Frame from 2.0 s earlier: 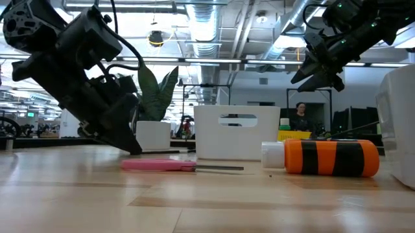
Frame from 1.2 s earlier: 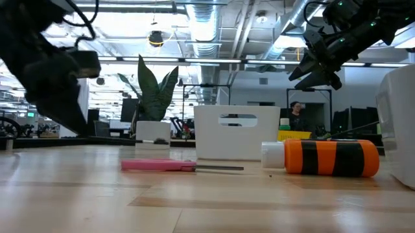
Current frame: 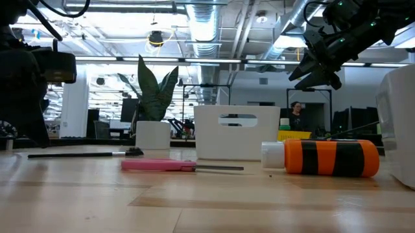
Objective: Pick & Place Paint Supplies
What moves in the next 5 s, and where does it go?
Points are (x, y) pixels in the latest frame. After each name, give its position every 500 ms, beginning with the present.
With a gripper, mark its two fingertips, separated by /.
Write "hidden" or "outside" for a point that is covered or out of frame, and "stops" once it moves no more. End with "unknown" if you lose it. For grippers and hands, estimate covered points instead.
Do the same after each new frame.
robot's left gripper: (44, 148)/(43, 146) (97, 125)/(95, 123) (133, 136)/(134, 136) (138, 145)/(139, 145) (136, 146)/(137, 146) (134, 153)/(135, 153) (134, 153)/(134, 153) (143, 133)/(143, 133) (130, 144)/(134, 141) (131, 159)/(136, 156) (127, 167)/(129, 166)

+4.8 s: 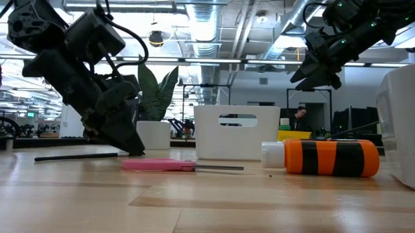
black paintbrush: (90, 155) (82, 153) (80, 140) (90, 113) (145, 71) (194, 38) (220, 18) (226, 10) (226, 7) (228, 6) (231, 6)
robot's left gripper: (129, 165)/(133, 163) (129, 166)/(129, 165) (137, 140)/(137, 140) (146, 112)/(146, 112) (179, 54)/(179, 54) (207, 14)/(207, 14) outside outside outside outside outside
robot's right gripper: (291, 82)/(296, 88) (291, 82)/(296, 89) (291, 82)/(296, 89) (291, 82)/(296, 89) (279, 59)/(282, 69) (257, 30)/(255, 44) (235, 1)/(232, 16) outside/(231, 5) stops

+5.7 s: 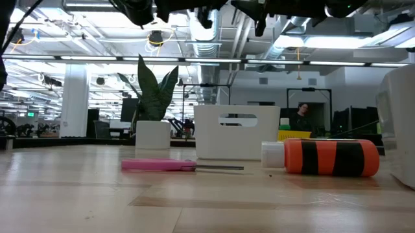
black paintbrush: (235, 6) (236, 5) (236, 6) (235, 8) (258, 21) (281, 35) (317, 25) (371, 6) hidden hidden hidden
robot's left gripper: outside outside outside outside outside outside outside (183, 4)/outside (183, 5)/outside stops
robot's right gripper: outside/(232, 3) outside/(232, 5) outside/(233, 2) outside (244, 2)/(244, 3) (262, 36)/(262, 36) (309, 30)/(308, 31) outside outside outside outside

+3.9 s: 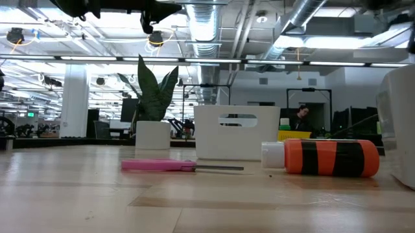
robot's left gripper: (183, 5)/outside (183, 5)/outside (183, 7)/outside (183, 7)/outside (183, 7)/outside (187, 11)/outside (188, 15)/(191, 4) (187, 28)/(186, 12) (102, 36)/(89, 14) (91, 40)/(64, 20) (186, 45)/(177, 39)
robot's right gripper: outside outside outside outside outside (345, 22)/(344, 30) (337, 27)/(336, 40) (320, 37)/(320, 54) (319, 39)/(318, 54) (320, 36)/(319, 53) (320, 34)/(319, 52)

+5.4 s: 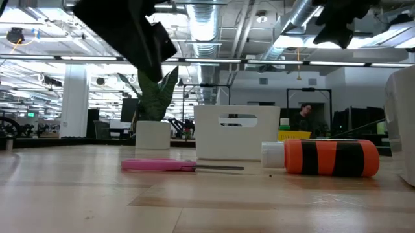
pink scissors: (172, 166) (172, 166) (172, 166) (172, 166) (172, 166) (177, 166) (180, 166) (170, 163) (180, 127) (198, 86) (221, 58)
robot's left gripper: (158, 80)/(147, 70) (168, 130)/(167, 128) (159, 145)/(155, 144) (151, 154)/(147, 154) (159, 161)/(157, 162) (160, 176)/(157, 178) (155, 179)/(154, 180) (148, 176)/(148, 176) (158, 156)/(158, 156) (186, 78)/(186, 78) (215, 63)/(215, 63)
robot's right gripper: (316, 26)/(314, 44) (313, 13)/(310, 31) (312, 17)/(309, 33) (312, 17)/(309, 32) (312, 17)/(309, 32) (313, 17)/(309, 33) (313, 17)/(309, 33) (312, 17)/(309, 32) (311, 15)/(308, 31) (310, 14)/(307, 30) (303, 4)/(300, 21)

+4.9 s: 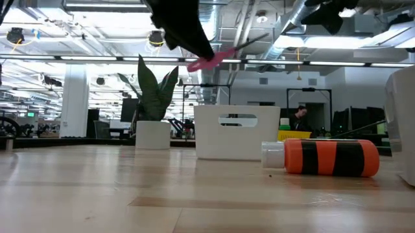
pink scissors: (220, 57) (227, 63) (232, 70) (229, 83) (227, 104) (226, 117) (226, 118) (229, 122) (232, 129) hidden hidden
robot's left gripper: (211, 59)/(211, 59) (227, 71)/(227, 71) (222, 75)/(221, 75) (218, 90)/(218, 90) (218, 109)/(218, 109) (217, 122)/(217, 122) (217, 123)/(216, 123) (222, 120)/(221, 121) (228, 116)/(223, 119) (232, 110)/(228, 113) (232, 69)/(231, 72)
robot's right gripper: (305, 7)/(302, 23) (303, 3)/(300, 20) outside/(293, 5) outside outside outside outside outside outside outside outside/(278, 17)

